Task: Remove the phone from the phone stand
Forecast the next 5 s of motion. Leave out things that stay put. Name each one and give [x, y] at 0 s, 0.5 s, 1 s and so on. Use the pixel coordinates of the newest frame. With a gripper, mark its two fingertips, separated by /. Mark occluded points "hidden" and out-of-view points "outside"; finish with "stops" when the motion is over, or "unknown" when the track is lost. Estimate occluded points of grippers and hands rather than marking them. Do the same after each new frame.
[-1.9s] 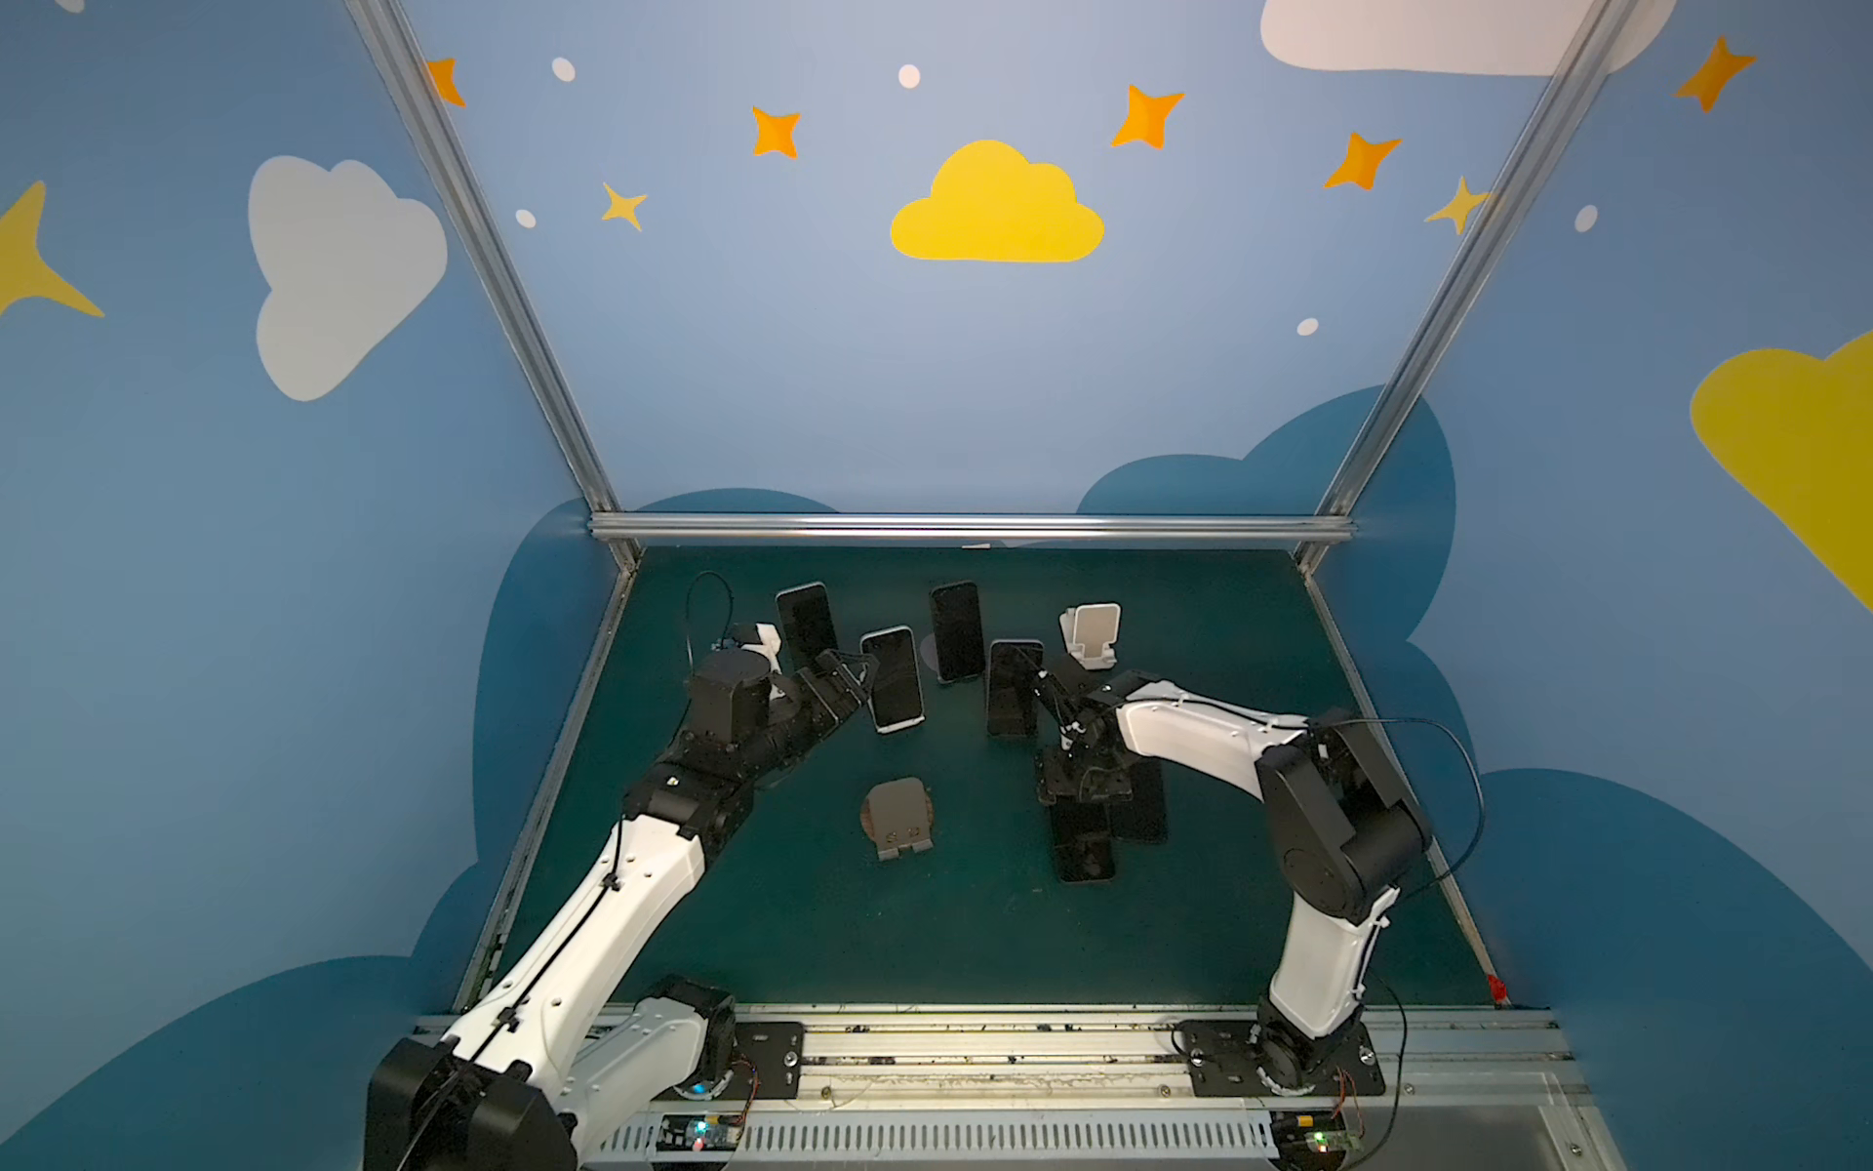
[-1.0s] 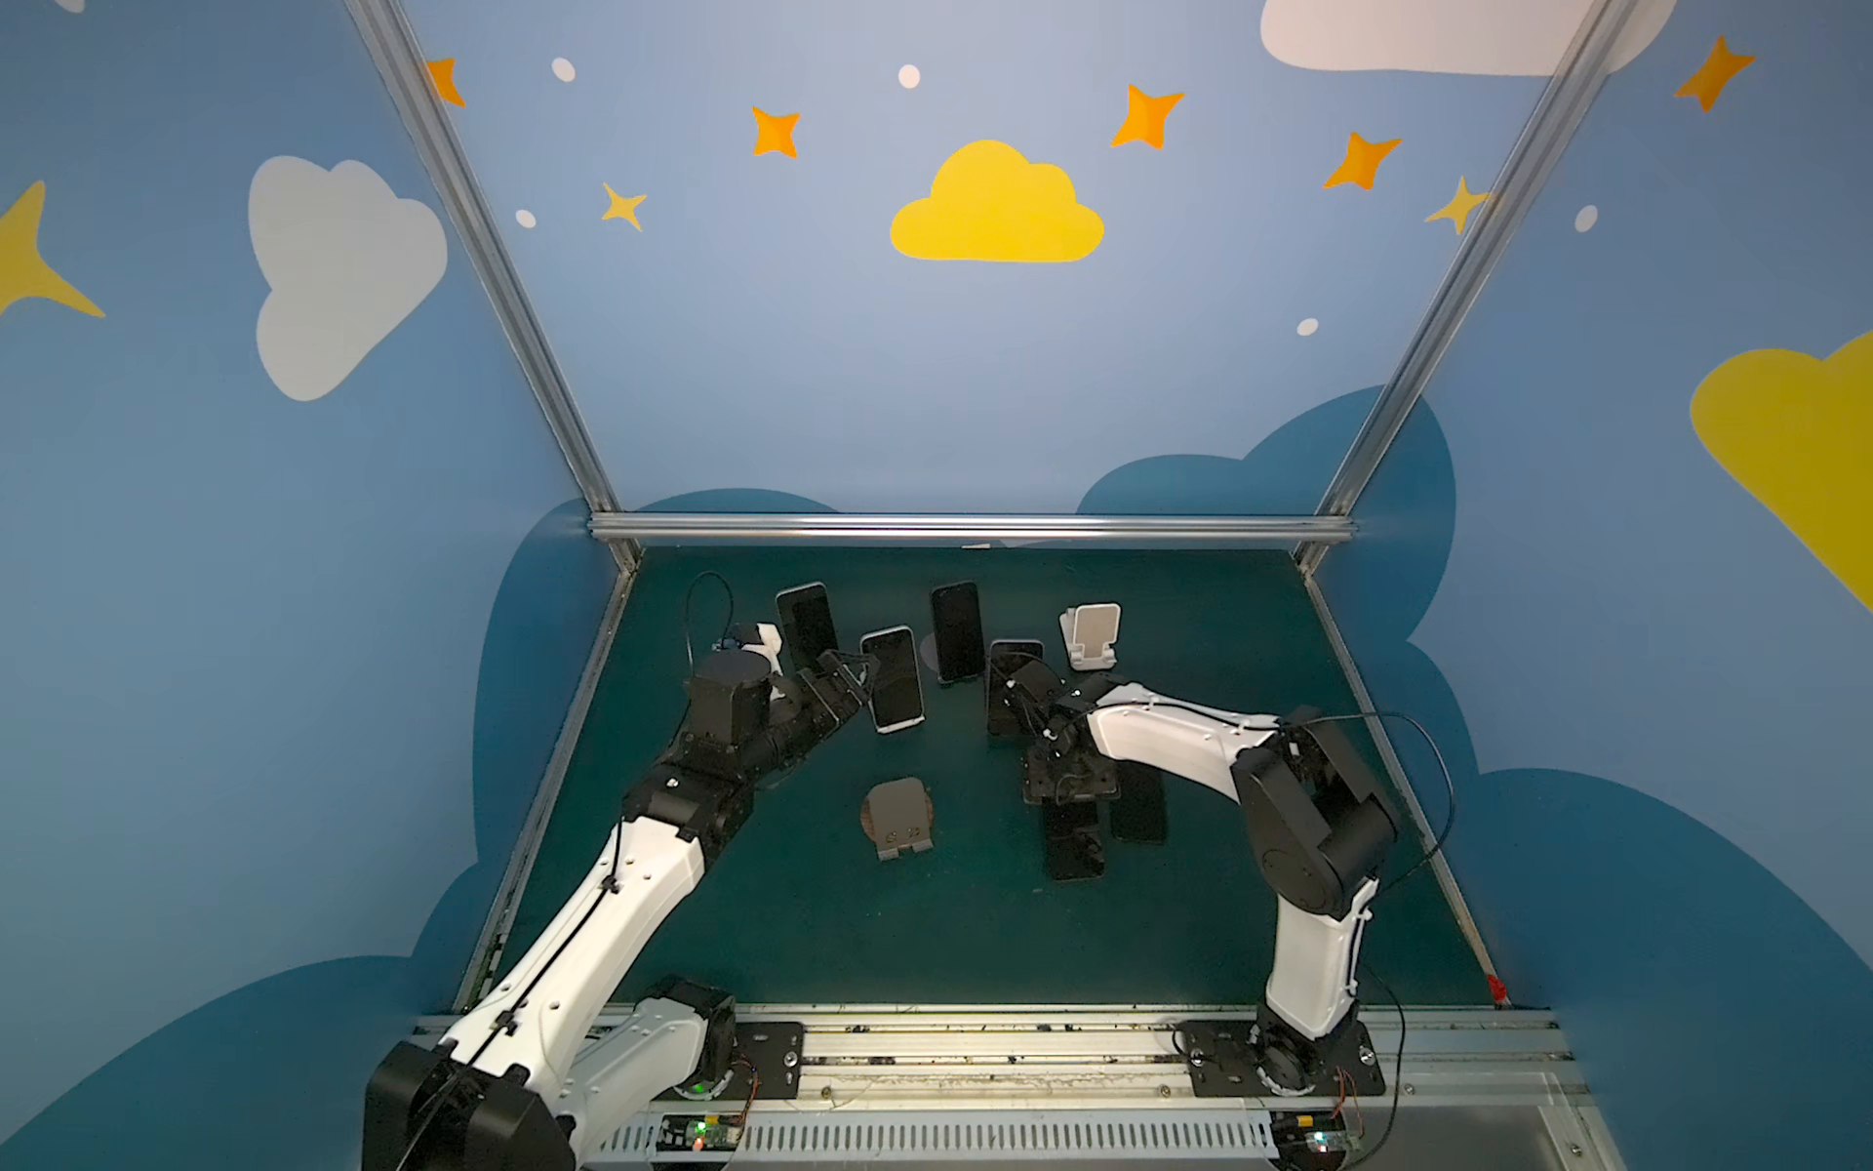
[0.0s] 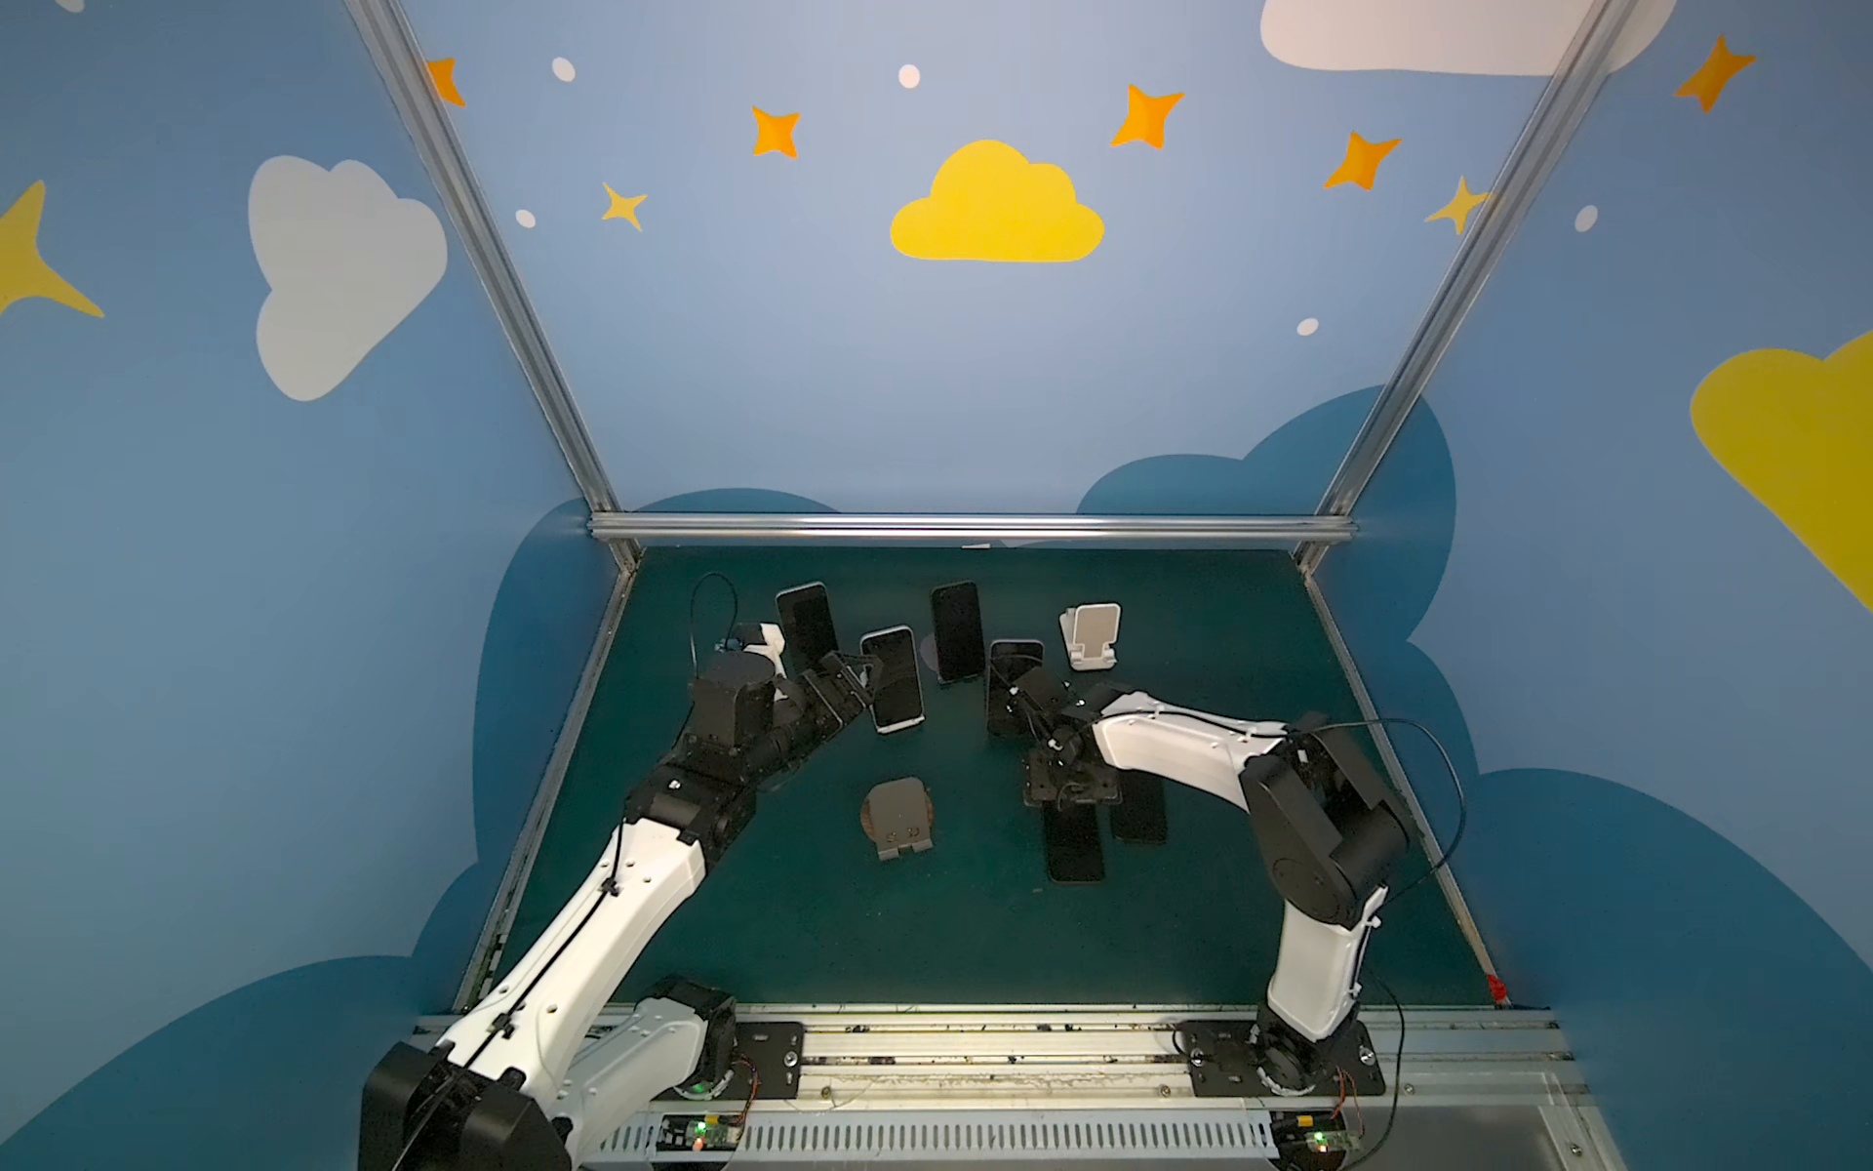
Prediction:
left gripper: [846, 656]/[872, 697] [846, 656]/[872, 697] [846, 656]/[872, 697] [846, 656]/[872, 697] [817, 658]/[841, 697] [792, 667]/[817, 701] stops
right gripper: [1027, 805]/[1115, 802] [1039, 802]/[1124, 799] [1042, 802]/[1130, 799] [1039, 799]/[1127, 793] [997, 828]/[1026, 789] [901, 851]/[903, 796] [873, 850]/[901, 802] [865, 842]/[921, 816] [868, 838]/[926, 818] stops

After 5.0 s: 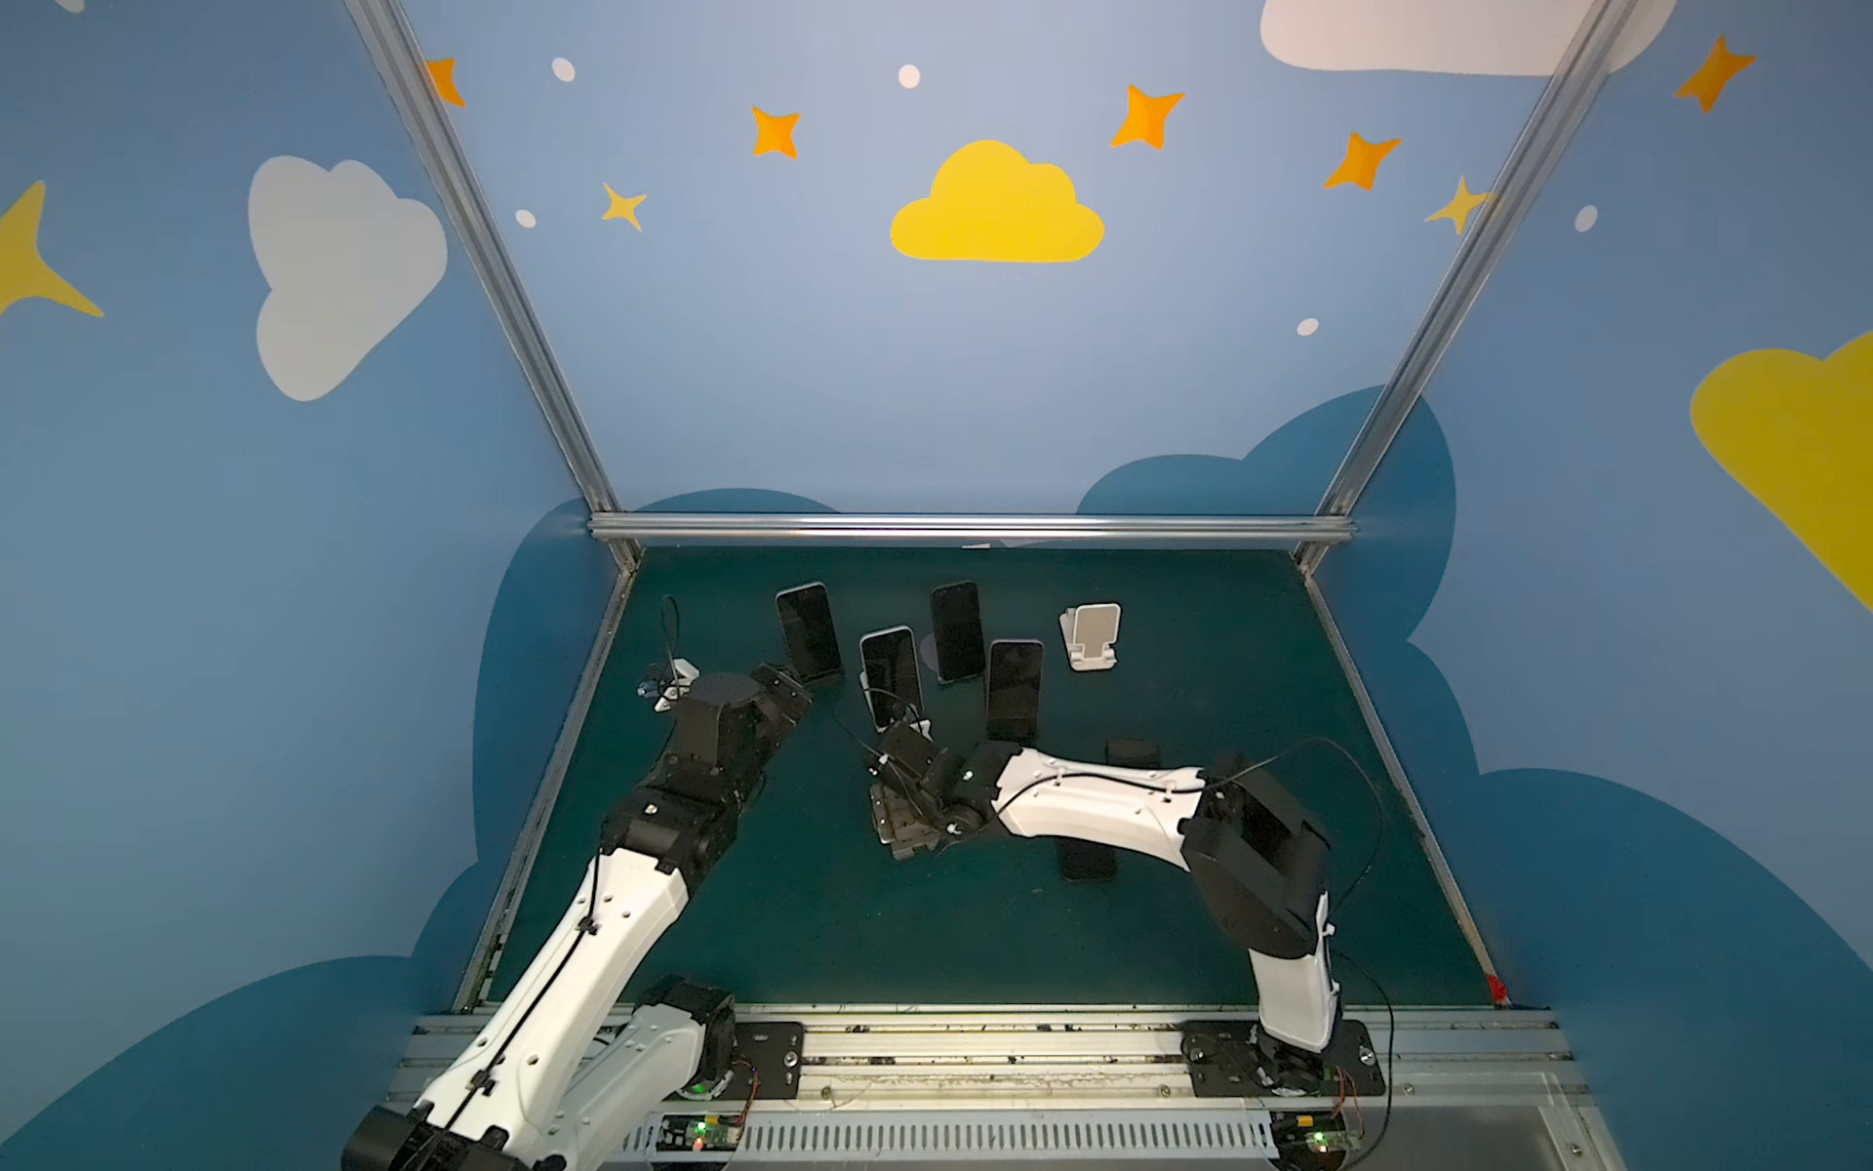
grey phone stand: [907, 817] [927, 819] [950, 818] [998, 810] [1094, 770] [1171, 685] [1165, 626] stops
left gripper: [784, 665]/[811, 697] [786, 663]/[813, 697] [794, 658]/[820, 695] [806, 654]/[832, 692] [822, 656]/[847, 696] [834, 659]/[857, 700] stops
right gripper: [881, 831]/[928, 814] [901, 835]/[948, 816] [923, 831]/[970, 812] [971, 816]/[1017, 800] [1068, 773]/[1110, 758] [1147, 697]/[1182, 676] [1144, 632]/[1179, 618] [1141, 638]/[1182, 632] [1148, 615]/[1187, 631] [1162, 577]/[1197, 609] [1112, 729]/[1124, 676]

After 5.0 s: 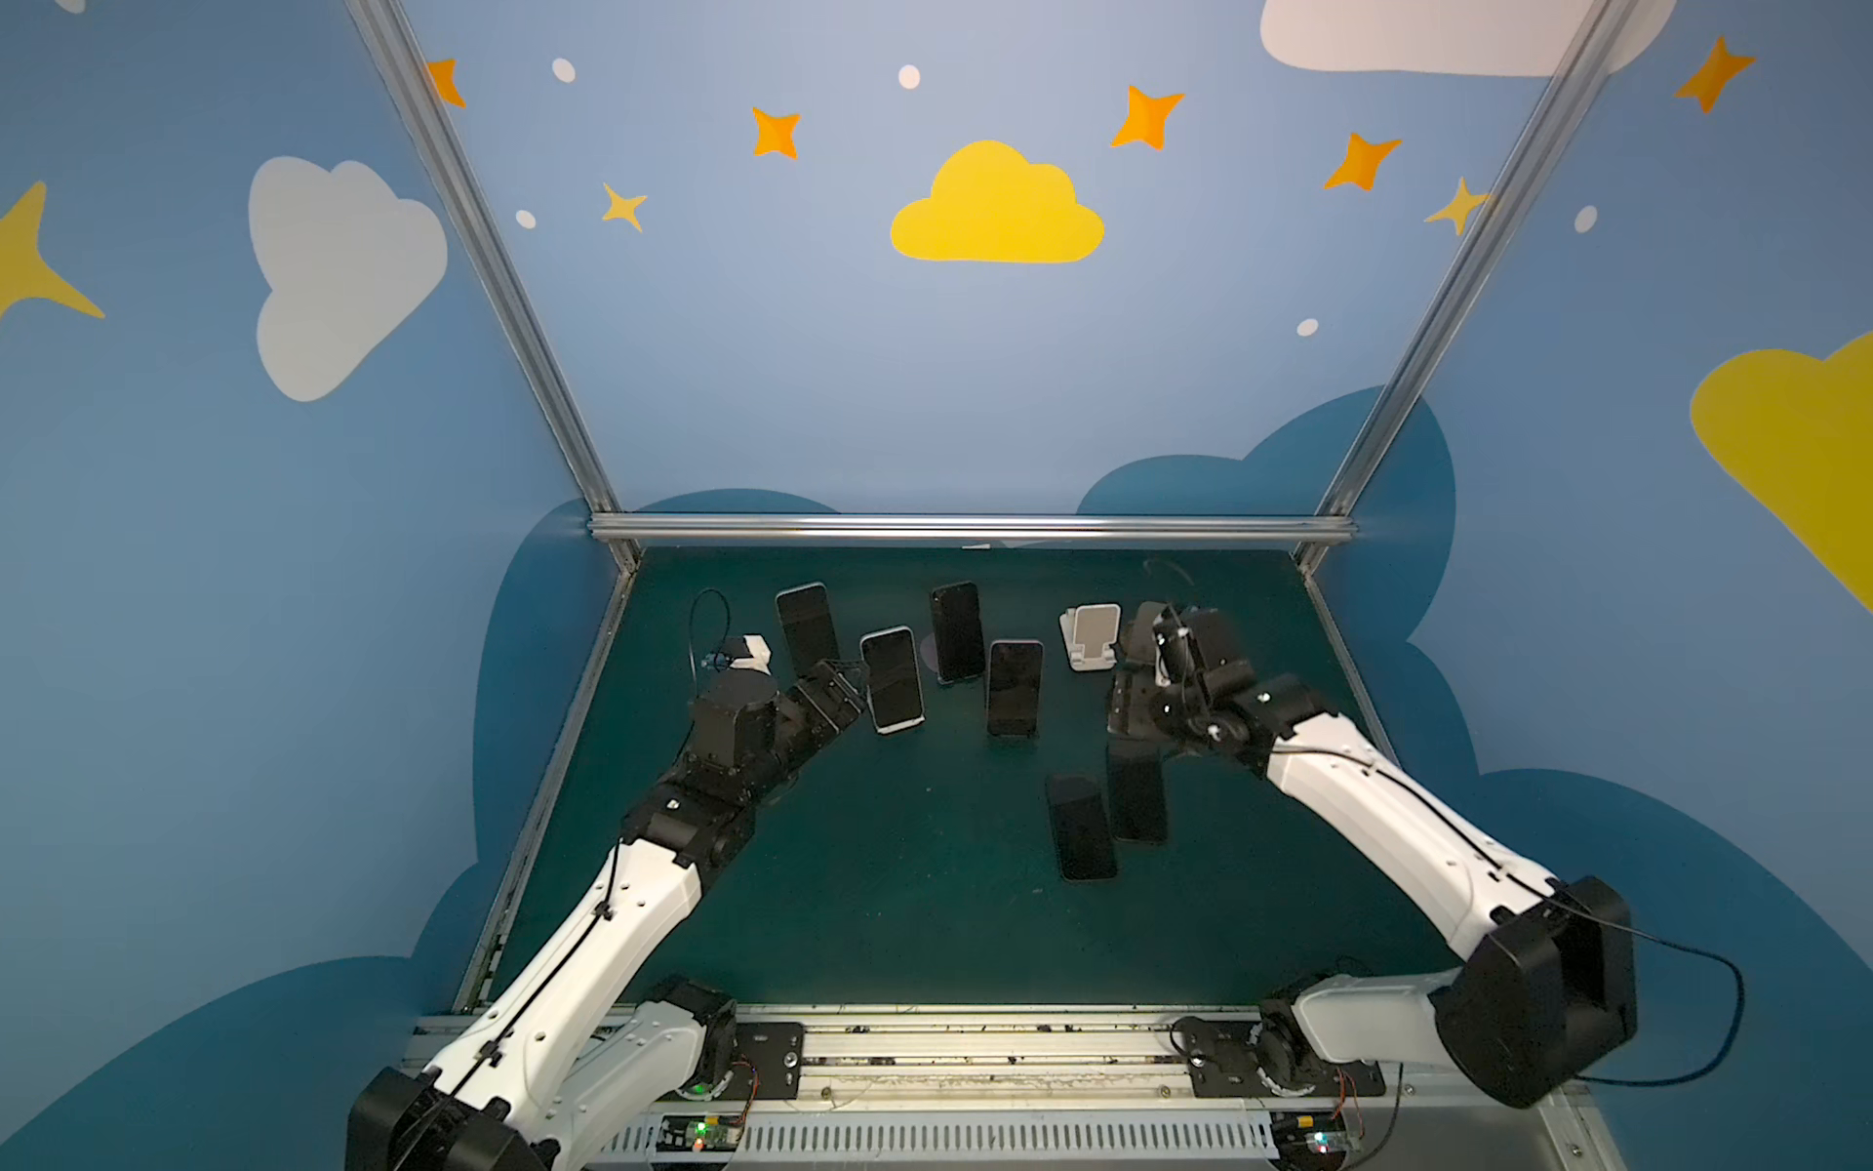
black phone: [1135, 787] [1135, 787] [1137, 795] [1138, 802] [1138, 814] stops
right gripper: [1112, 729]/[1124, 676] [1130, 706]/[1194, 717] [1123, 716]/[1188, 725] [1120, 734]/[1182, 740] [1114, 745]/[1175, 751] [1119, 735]/[1185, 743] [1050, 729]/[1060, 687] [992, 688]/[1026, 667] [988, 691]/[1036, 680] stops

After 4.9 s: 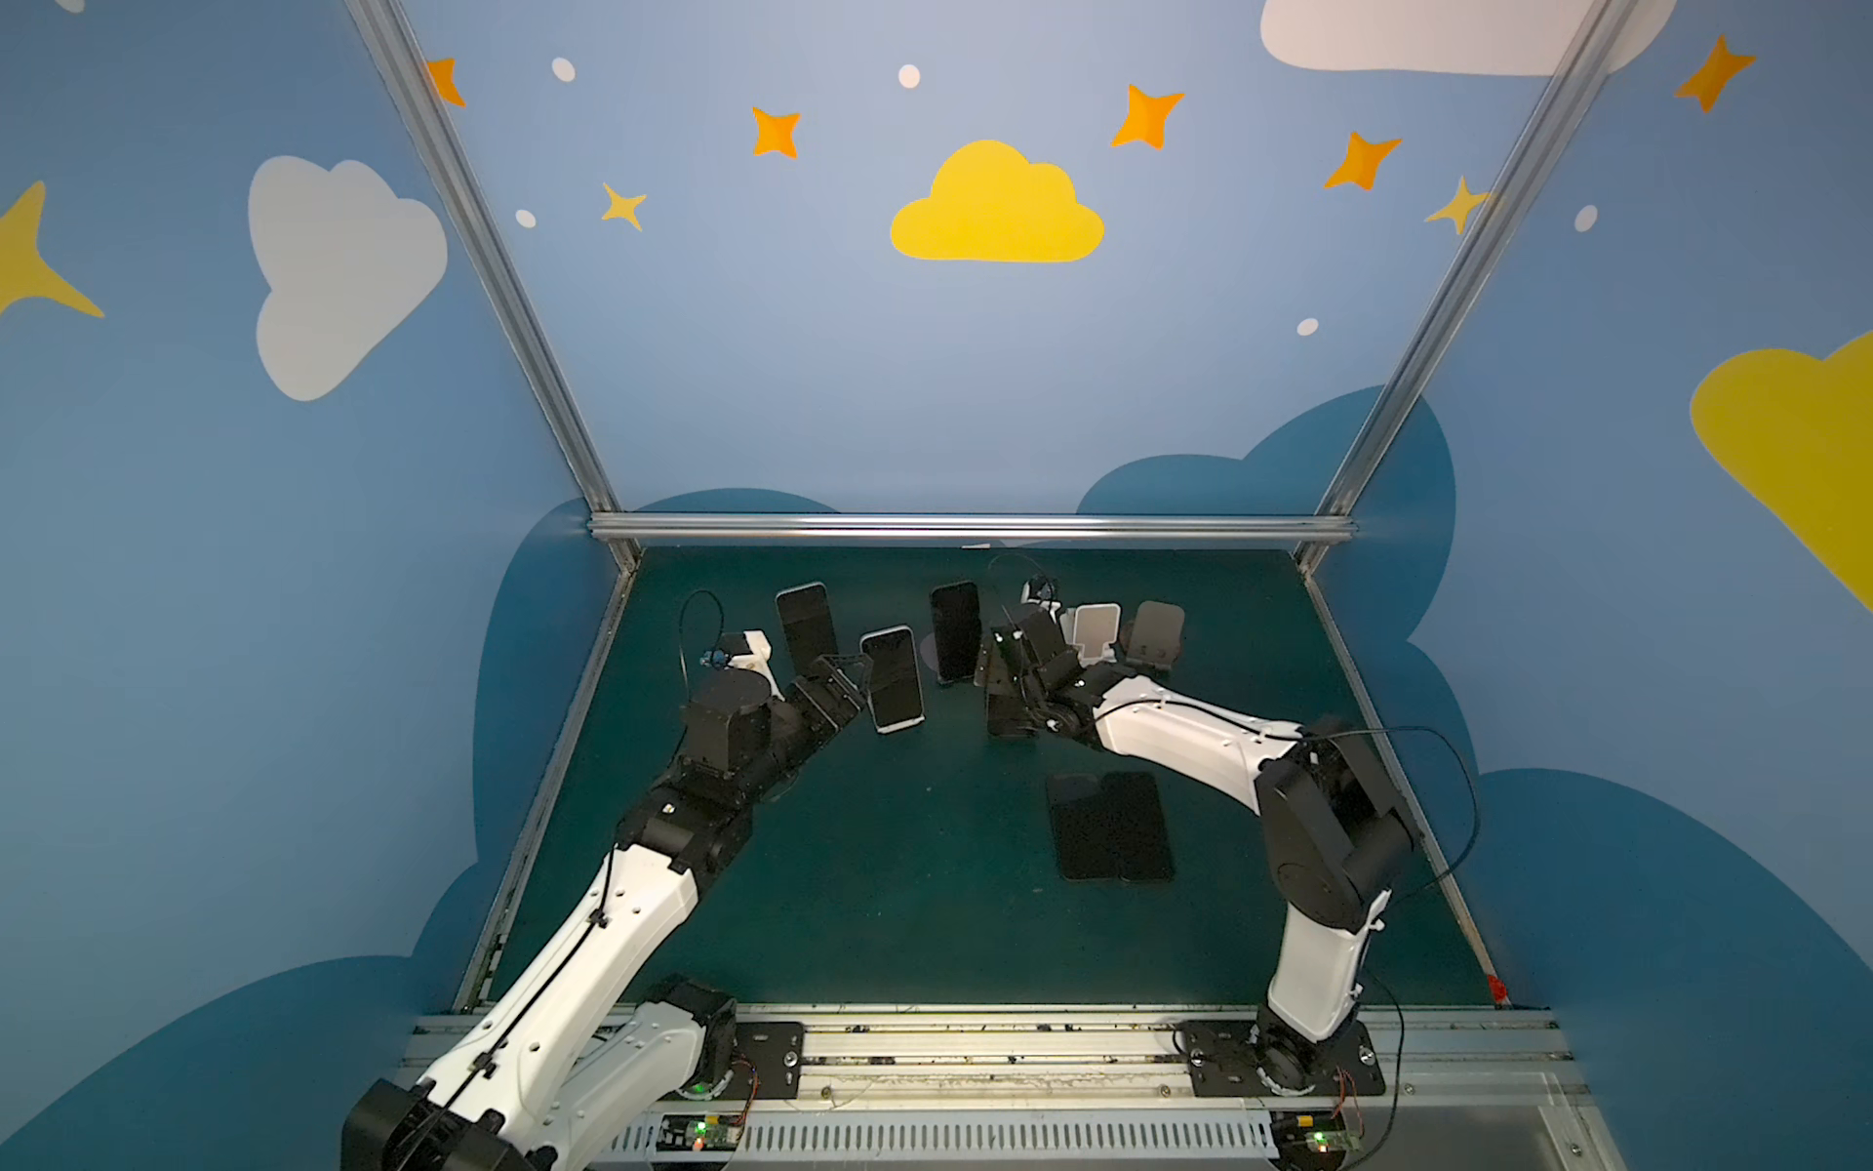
black phone with silver rim: [1013, 688] [1013, 688] [1013, 688] [1013, 688] [1014, 686] [1018, 686] [1023, 687] [1030, 694] [1057, 735] [1039, 802] [1021, 836]
right gripper: [980, 691]/[1039, 688] [977, 691]/[1039, 690] [976, 691]/[1039, 691] [980, 691]/[1039, 691] [984, 689]/[1041, 689] [989, 689]/[1045, 689] [994, 690]/[1050, 690] [1001, 697]/[1057, 697] [1027, 732]/[1086, 732] [1010, 793]/[1068, 790] [985, 818]/[1047, 813]

